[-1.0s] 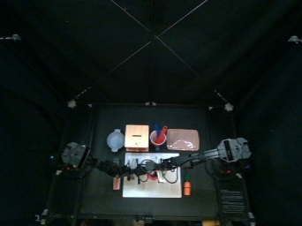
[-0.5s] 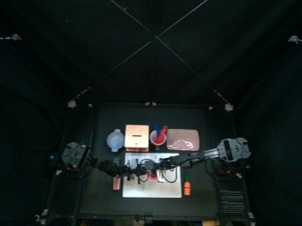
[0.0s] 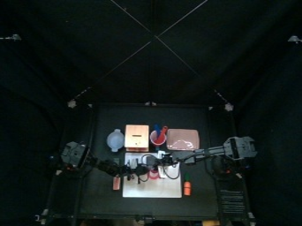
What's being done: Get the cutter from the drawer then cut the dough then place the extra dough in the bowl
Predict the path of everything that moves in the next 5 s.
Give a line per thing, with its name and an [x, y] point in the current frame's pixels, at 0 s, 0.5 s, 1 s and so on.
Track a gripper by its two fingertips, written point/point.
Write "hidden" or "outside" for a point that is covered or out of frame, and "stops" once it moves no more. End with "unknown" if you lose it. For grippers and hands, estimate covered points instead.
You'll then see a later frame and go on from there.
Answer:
pink dough ring: [153, 174] [151, 173] [150, 172] [149, 172] [149, 171] [149, 171] [149, 171] [148, 171] [143, 161] [134, 147] [126, 135]
small round pink cutter: [154, 170] [168, 167] stops
robot's left gripper: [147, 170]/[147, 175] [142, 168]/[142, 173] [142, 166]/[142, 172] [144, 165]/[144, 170] [145, 161]/[145, 170] [146, 159]/[147, 169] [146, 163]/[146, 170] [146, 165]/[146, 170] [146, 162]/[146, 167] [132, 143]/[133, 148] [115, 130]/[117, 134]
robot's right gripper: [156, 170]/[155, 165] [168, 168]/[168, 164] [168, 169]/[168, 162] [166, 170]/[167, 160] [164, 169]/[164, 160] stops

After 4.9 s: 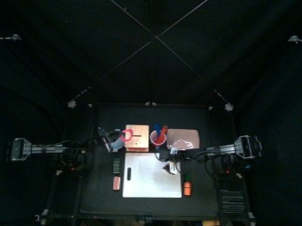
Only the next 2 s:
pink dough ring: [126, 135] [122, 137] [118, 139] stops
robot's left gripper: [117, 130]/[119, 134] [113, 134]/[115, 138] [114, 136]/[116, 140] [115, 136]/[119, 144] [122, 139]/[125, 149]
robot's right gripper: [163, 169]/[163, 160] [163, 169]/[163, 160] [162, 169]/[163, 160] [162, 170]/[163, 161] [157, 166]/[157, 157]

